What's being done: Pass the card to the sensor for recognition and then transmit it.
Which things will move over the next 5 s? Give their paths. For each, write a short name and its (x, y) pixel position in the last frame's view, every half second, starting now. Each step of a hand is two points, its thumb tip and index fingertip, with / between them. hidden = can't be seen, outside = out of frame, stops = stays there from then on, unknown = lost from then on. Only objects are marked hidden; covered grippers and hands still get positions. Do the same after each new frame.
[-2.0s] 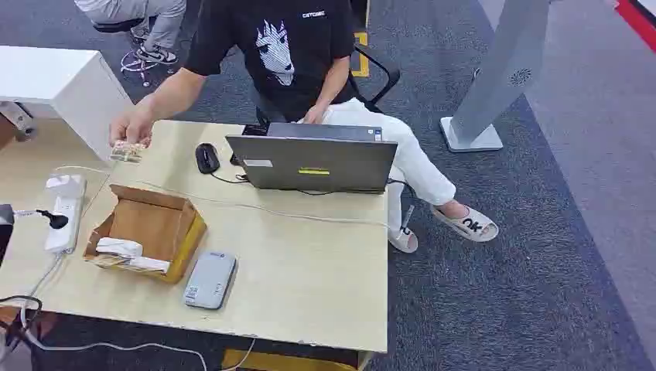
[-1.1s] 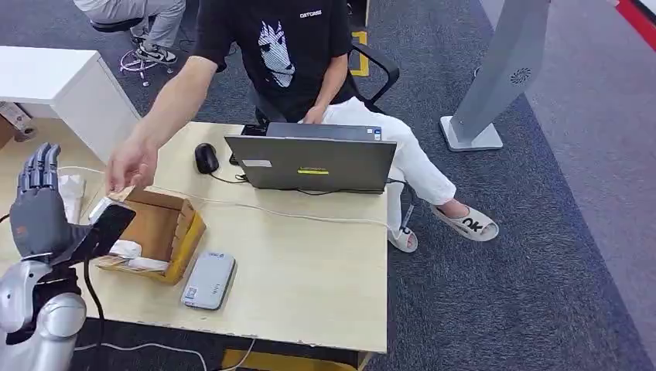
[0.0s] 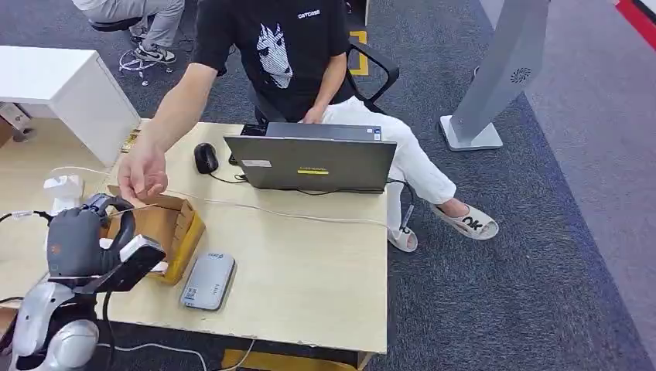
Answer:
gold patterned card: (131, 210) (159, 241) (179, 261) (185, 266) (190, 270) (193, 271) (195, 273) (190, 262) (158, 202) (120, 167) (128, 153)
grey robot hand: (124, 208)/(119, 201) (161, 241)/(159, 232) (185, 262)/(183, 252) (188, 266)/(186, 256) (191, 269)/(188, 260) (193, 271)/(190, 261) (195, 272)/(192, 263) (192, 264)/(189, 255) (168, 215)/(166, 207) (123, 175)/(120, 167) (103, 191)/(96, 163)
human hand on the left: (138, 192)/(131, 202) (134, 167)/(129, 178) (132, 158)/(126, 168) (132, 170)/(121, 176) (134, 180)/(117, 183) (135, 180)/(118, 183) (136, 180)/(120, 183) (138, 179)/(121, 183) (144, 171)/(123, 179) (124, 160)/(114, 171) (130, 153)/(130, 160)
human hand on the right: (302, 124)/(306, 131) (302, 124)/(306, 131) (302, 124)/(306, 131) (302, 124)/(306, 131) (298, 119)/(302, 126) (276, 92)/(279, 100) (254, 65)/(255, 74) (237, 44)/(237, 54) (241, 47)/(240, 55) (244, 82)/(241, 89) (245, 105)/(241, 111)

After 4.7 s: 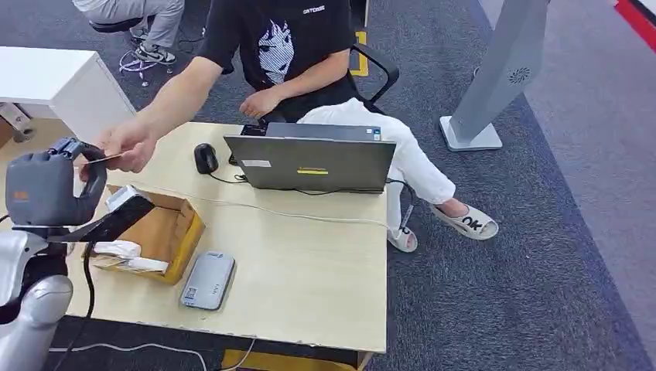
gold patterned card: (102, 159) (145, 149) (187, 139) stops
grey robot hand: (98, 162)/(95, 153) (106, 211)/(97, 170) (113, 260)/(98, 187) (83, 279)/(93, 209) (81, 279)/(92, 209) (123, 280)/(125, 217) (129, 281)/(132, 219) (134, 268)/(137, 238) (133, 261)/(135, 252) (99, 212)/(99, 198) (64, 162)/(62, 144)
human hand on the left: (110, 155)/(107, 166) (143, 151)/(146, 156) (177, 148)/(184, 147) (180, 148)/(186, 147) (147, 167)/(124, 171) (151, 189)/(134, 194) (152, 189)/(134, 194) (151, 189)/(134, 194) (151, 190)/(133, 195) (116, 163)/(104, 170) (82, 137)/(75, 146)
bystander's hand: outside outside outside outside outside (161, 7)/(156, 14) (153, 26)/(150, 33) stops

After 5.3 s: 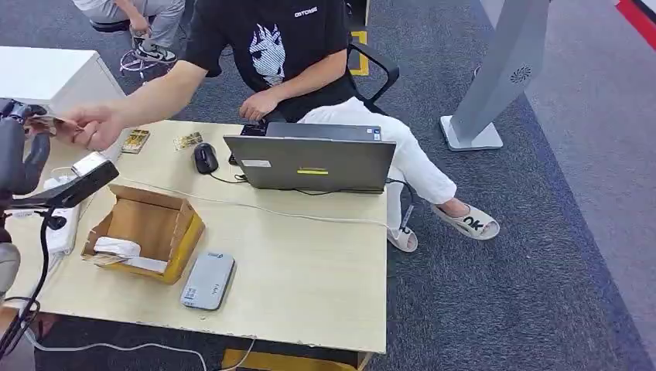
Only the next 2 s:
gold patterned card: (49, 124) (146, 142) (163, 137) stops
grey robot hand: (43, 132)/(40, 112) (60, 167)/(17, 90) (23, 243)/(0, 205) outside outside
human hand on the left: (62, 121)/(57, 131) (129, 137)/(124, 151) (157, 140)/(164, 150) stops

